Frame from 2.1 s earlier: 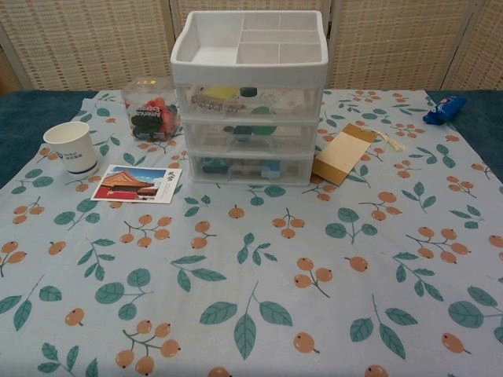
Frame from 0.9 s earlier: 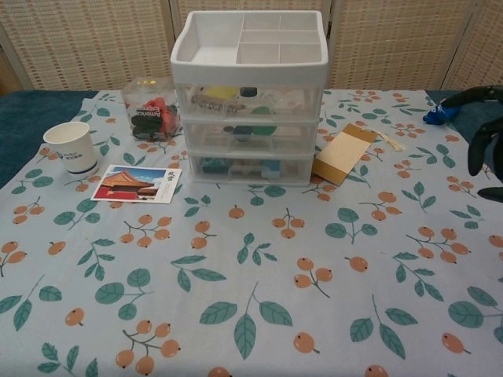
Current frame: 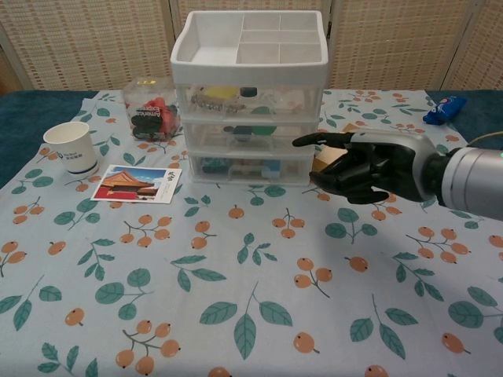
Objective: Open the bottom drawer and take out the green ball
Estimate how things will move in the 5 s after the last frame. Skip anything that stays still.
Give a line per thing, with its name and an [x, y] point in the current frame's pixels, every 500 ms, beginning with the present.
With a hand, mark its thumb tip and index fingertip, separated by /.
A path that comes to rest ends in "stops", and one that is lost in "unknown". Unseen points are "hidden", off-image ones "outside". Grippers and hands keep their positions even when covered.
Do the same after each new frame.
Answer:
green ball: [263, 122] [263, 122] [263, 122] [263, 122] [259, 122] [259, 126] [259, 136] [259, 137] [259, 138] [259, 140] [255, 145]
clear plastic drawer: [250, 124] [250, 124] [250, 124] [250, 124] [248, 124] [248, 128] [247, 135] [247, 135] [247, 136] [246, 138] [244, 145]
black and silver robot hand: [311, 175]/[294, 143] [271, 175]/[262, 147] [242, 168]/[237, 145] [237, 170]/[234, 147] [230, 172]/[227, 149] [231, 175]/[224, 156] [240, 188]/[227, 165] [263, 183]/[249, 148] [287, 168]/[269, 132] [292, 169]/[271, 142] [288, 173]/[267, 151]

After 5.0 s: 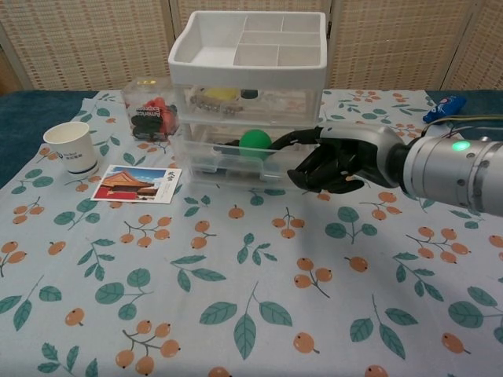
green ball: [255, 145] [253, 160] [250, 174] [251, 174] [251, 174] [251, 174] [251, 174] [251, 174] [253, 176] [256, 177] [260, 159]
clear plastic drawer: [244, 145] [241, 159] [240, 172] stops
black and silver robot hand: [288, 173]/[267, 151] [292, 189]/[264, 167] [297, 204]/[265, 181] [293, 180]/[254, 139] [279, 149]/[230, 97] [268, 161]/[212, 109] [273, 168]/[224, 132] [277, 176]/[230, 145] [274, 180]/[235, 155] [271, 185]/[242, 167] [274, 169]/[246, 147]

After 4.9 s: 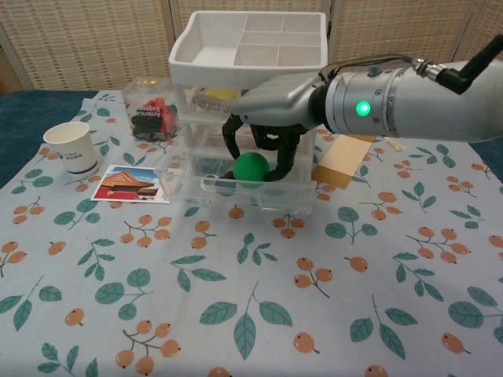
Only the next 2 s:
green ball: [251, 170] [293, 119] [369, 131] [376, 184] [356, 206]
black and silver robot hand: [266, 178]/[237, 159] [309, 130]/[280, 101] [385, 144]/[358, 113] [390, 195]/[367, 167] [369, 218]/[347, 190]

